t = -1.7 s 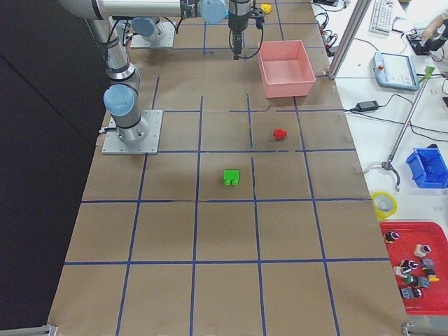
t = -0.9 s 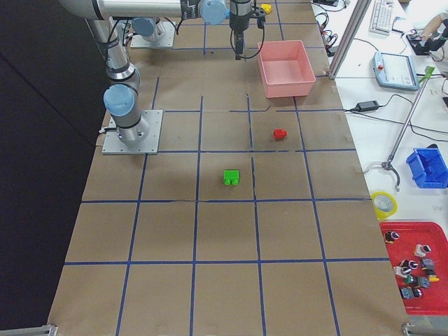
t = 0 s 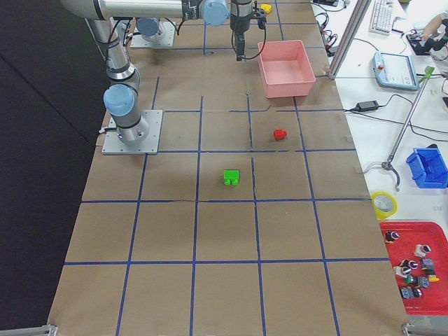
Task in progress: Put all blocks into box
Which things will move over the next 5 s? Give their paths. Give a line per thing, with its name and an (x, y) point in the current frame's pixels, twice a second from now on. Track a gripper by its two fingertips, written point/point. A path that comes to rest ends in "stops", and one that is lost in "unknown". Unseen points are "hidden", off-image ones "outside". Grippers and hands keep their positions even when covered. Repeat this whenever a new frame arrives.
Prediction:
robot's left gripper: outside outside outside outside outside outside/(229, 3) (228, 7)/(228, 13) (226, 10)/(227, 17) (226, 11)/(226, 18) stops
robot's right gripper: (237, 48)/(239, 61) (237, 48)/(240, 62) (242, 63)/(247, 78) (246, 92)/(252, 109) (250, 127)/(253, 145) (246, 146)/(247, 165) (241, 155)/(241, 174) (238, 163)/(237, 181) (236, 166)/(235, 185) (234, 168)/(233, 186) (231, 170)/(230, 187)

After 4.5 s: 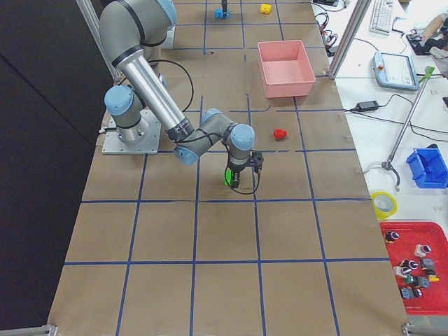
green block: (231, 177) (231, 177) (231, 177) (232, 176) (239, 162) (251, 138) (263, 113) (266, 89) (272, 71) (280, 57) (283, 57)
blue block: (222, 13) hidden hidden hidden hidden hidden (288, 38) (285, 55) (284, 62) stops
robot's left gripper: (225, 13)/(226, 19) (225, 14)/(226, 18) (231, 5)/(231, 9) outside outside (284, 13)/(288, 18) (287, 38)/(292, 43) (288, 31)/(295, 39) (291, 8)/(298, 15) outside outside
robot's right gripper: (234, 168)/(233, 186) (231, 170)/(230, 187) (230, 173)/(229, 186) (231, 173)/(230, 185) (235, 164)/(235, 176) (254, 140)/(255, 152) (264, 110)/(264, 121) (266, 86)/(265, 97) (266, 61)/(264, 72) (279, 50)/(277, 61) (281, 48)/(278, 58)

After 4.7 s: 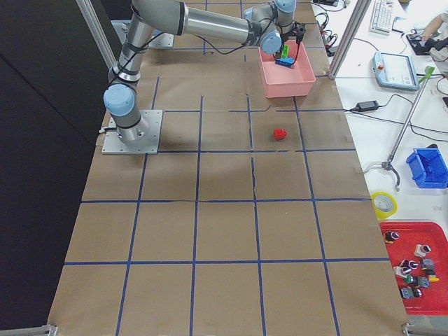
green block: (283, 51) (283, 61) (283, 71) hidden hidden hidden hidden hidden (283, 71) stops
robot's left gripper: outside outside outside/(268, 1) (269, 5)/(264, 11) (269, 7)/(263, 13) (268, 8)/(263, 14) (269, 10)/(264, 15) (268, 11)/(265, 14) (270, 6)/(267, 10) outside (287, 3)/(288, 7)
robot's right gripper: (281, 49)/(278, 59) (283, 45)/(279, 59) (285, 46)/(282, 61) (286, 58)/(286, 72) (286, 80)/(288, 94) (280, 106)/(281, 121) (281, 117)/(282, 132) (280, 123)/(282, 138) (277, 125)/(279, 139) (278, 129)/(279, 137) (279, 129)/(281, 138)

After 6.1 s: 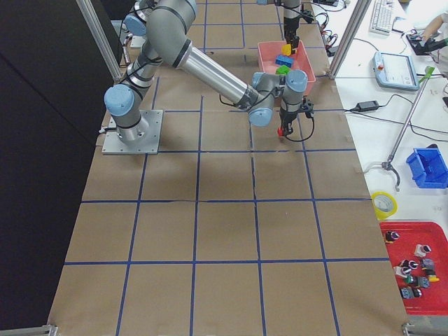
red block: (283, 131) (283, 113) (283, 95) (285, 75) (286, 58) (282, 62) (279, 66) stops
yellow block: (287, 50) (291, 57) (295, 64) stops
robot's left gripper: (289, 49)/(293, 54) (286, 38)/(292, 46) (277, 4)/(282, 12) outside outside stops
robot's right gripper: (283, 130)/(284, 136) (286, 124)/(287, 130) (283, 103)/(283, 109) (281, 69)/(280, 75) (282, 56)/(280, 61) (286, 48)/(283, 61) (288, 46)/(284, 62) (285, 51)/(283, 66) (268, 46)/(269, 60) (248, 48)/(248, 61) (241, 44)/(241, 57)

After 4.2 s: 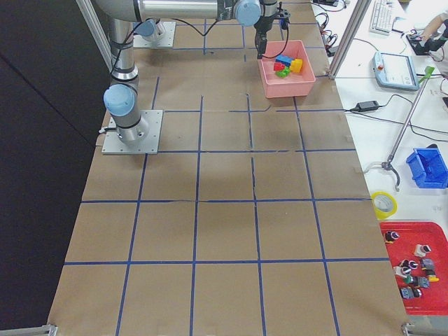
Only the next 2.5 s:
robot's right gripper: (258, 46)/(259, 59) (244, 47)/(245, 60) (239, 43)/(239, 56) (233, 45)/(233, 59) stops

